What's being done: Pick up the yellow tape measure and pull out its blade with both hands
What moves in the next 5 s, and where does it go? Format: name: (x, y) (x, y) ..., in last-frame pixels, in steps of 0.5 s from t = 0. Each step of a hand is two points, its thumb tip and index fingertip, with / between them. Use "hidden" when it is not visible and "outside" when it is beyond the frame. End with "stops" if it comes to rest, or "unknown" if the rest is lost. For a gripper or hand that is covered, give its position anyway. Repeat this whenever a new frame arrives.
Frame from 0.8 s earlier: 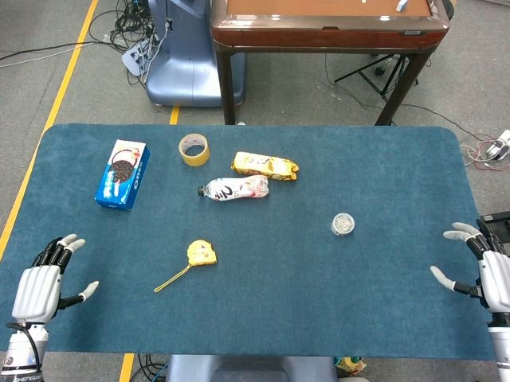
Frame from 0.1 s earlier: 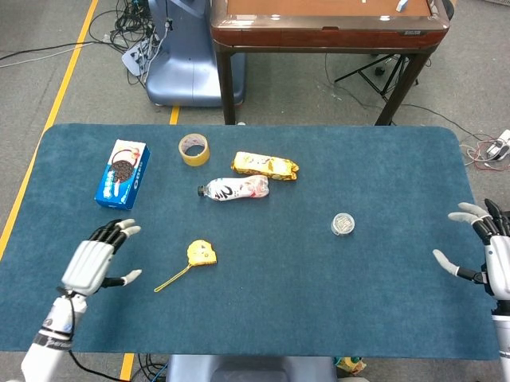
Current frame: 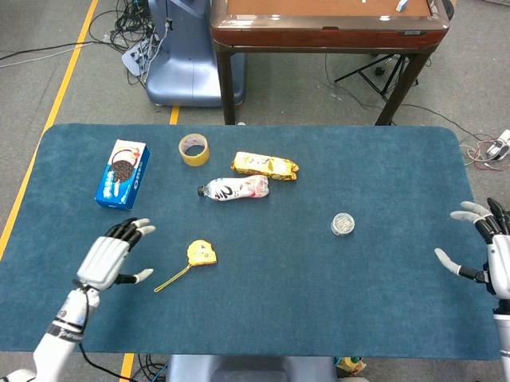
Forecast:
yellow tape measure: (201, 254) (201, 254) (201, 254) (202, 253) (203, 252) (204, 247) (206, 238) (213, 228) (218, 222) stops
left hand: (152, 271)/(155, 228) (182, 273)/(188, 233) (194, 271)/(199, 233) (201, 267)/(202, 234) (202, 266)/(202, 235) (204, 260)/(202, 231) (206, 253)/(206, 220) (214, 243)/(211, 211) (220, 238)/(216, 206) stops
right hand: (436, 250)/(451, 214) (441, 250)/(456, 216) (447, 251)/(462, 217) (448, 251)/(464, 217) (452, 252)/(468, 219) (427, 247)/(441, 210) (331, 238)/(334, 182) (266, 232)/(263, 177) (245, 228)/(241, 173) (237, 225)/(234, 171) (237, 217)/(235, 168)

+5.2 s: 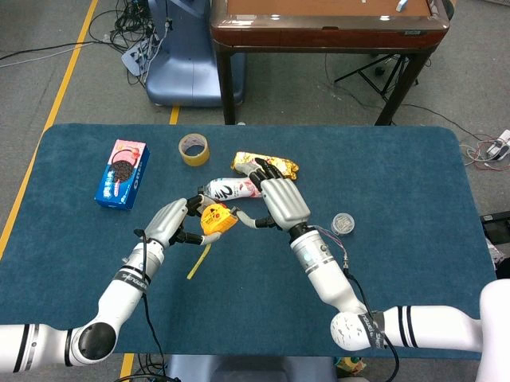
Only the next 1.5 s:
yellow tape measure: (218, 220) (216, 219) (213, 219) (202, 225)
left hand: (220, 234)/(215, 204) (218, 233)/(212, 202) (216, 233)/(211, 203) (202, 239)/(198, 210)
right hand: (237, 213)/(236, 166) (239, 203)/(238, 184) (241, 198)/(240, 192) (262, 194)/(261, 189)

